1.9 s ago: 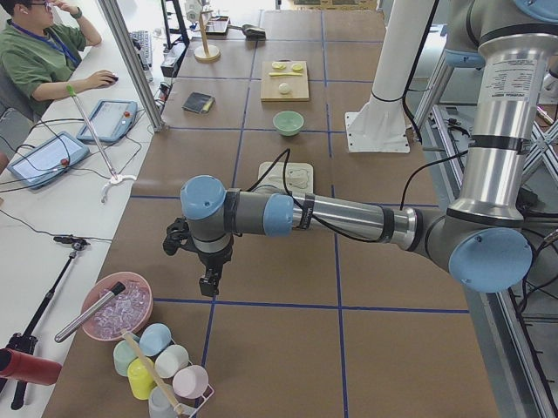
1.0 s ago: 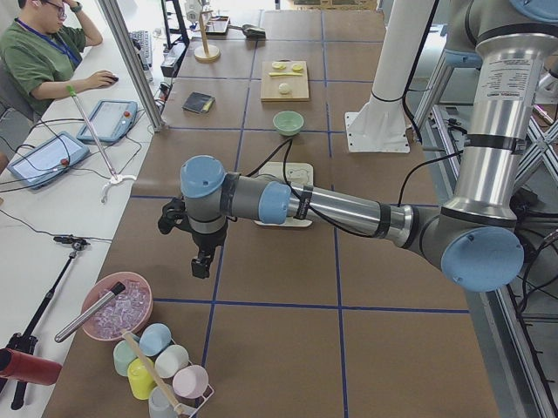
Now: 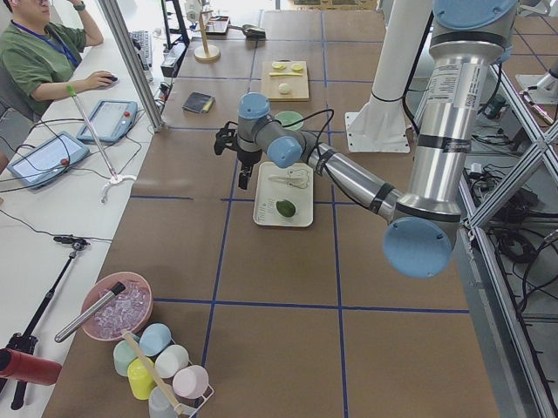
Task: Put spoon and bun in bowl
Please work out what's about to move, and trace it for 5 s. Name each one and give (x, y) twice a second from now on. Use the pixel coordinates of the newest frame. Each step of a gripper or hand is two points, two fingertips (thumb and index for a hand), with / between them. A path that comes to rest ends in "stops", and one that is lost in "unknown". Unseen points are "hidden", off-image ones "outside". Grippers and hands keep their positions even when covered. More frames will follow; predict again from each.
white spoon: (289, 180) (289, 180) (289, 180) (289, 180) (289, 180) (289, 180) (289, 180) (287, 174) (282, 149) (278, 129) (277, 126)
left gripper: (242, 190)/(244, 185) (261, 182)/(263, 178) (267, 183)/(269, 179) (273, 184)/(275, 180) (278, 185)/(279, 181) (280, 184)/(281, 180) (280, 181)/(281, 178) (280, 175)/(281, 172) (276, 150)/(277, 148) (273, 131)/(274, 128) (273, 126)/(274, 124)
right gripper: outside outside outside (267, 30)/(267, 27) (267, 36)/(268, 32) (268, 41)/(269, 37) (268, 45)/(269, 41) (269, 51)/(270, 47) (276, 66)/(276, 63) (282, 81)/(282, 78) (285, 89)/(285, 86)
hand on the left: outside (61, 3)/(54, 0) (57, 3)/(49, 0) (53, 3)/(43, 1) (49, 7)/(39, 3) (48, 10)/(38, 5) stops

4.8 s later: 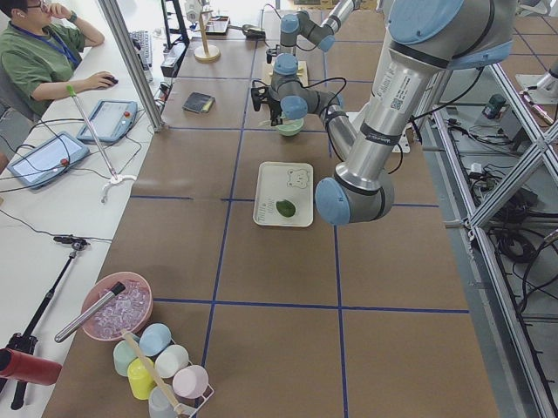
left gripper: (273, 126)/(274, 124) (272, 127)/(273, 124) (272, 127)/(273, 124) (273, 125)/(274, 122) (274, 122)/(275, 120) (275, 121)/(276, 118) (271, 124)/(272, 119) (257, 130)/(258, 125) (242, 136)/(244, 131) (233, 143)/(236, 138) (226, 153)/(229, 149)
right gripper: (285, 89)/(285, 85) (285, 89)/(285, 86) (285, 89)/(285, 86) (284, 84)/(284, 81) (282, 80)/(282, 76) (282, 77)/(282, 73) (283, 81)/(283, 77) (286, 95)/(286, 91) (289, 110)/(289, 105) (290, 117)/(290, 112) (288, 112)/(288, 107)

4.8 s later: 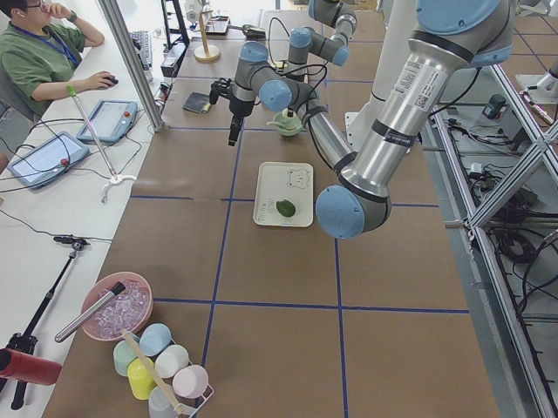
white bun: (289, 116) hidden hidden hidden hidden (289, 128) stops
left gripper: (231, 146)/(234, 142) (221, 160)/(224, 156) (211, 174)/(215, 169) (201, 188)/(206, 183) (211, 234)/(215, 229) (220, 280)/(224, 274) (230, 305)/(234, 298) (242, 312)/(245, 305) stops
right gripper: (290, 118)/(290, 113) (285, 105)/(285, 101) (279, 93)/(279, 89) (273, 81)/(274, 76) (267, 57)/(268, 53) (261, 33)/(262, 29) outside outside outside outside outside
hand on the left: (49, 13)/(41, 7) (49, 13)/(41, 7) (49, 12)/(41, 6) (49, 12)/(41, 6) (46, 11)/(40, 5) (44, 11)/(39, 5) (41, 11)/(36, 5) (38, 11)/(33, 6) stops

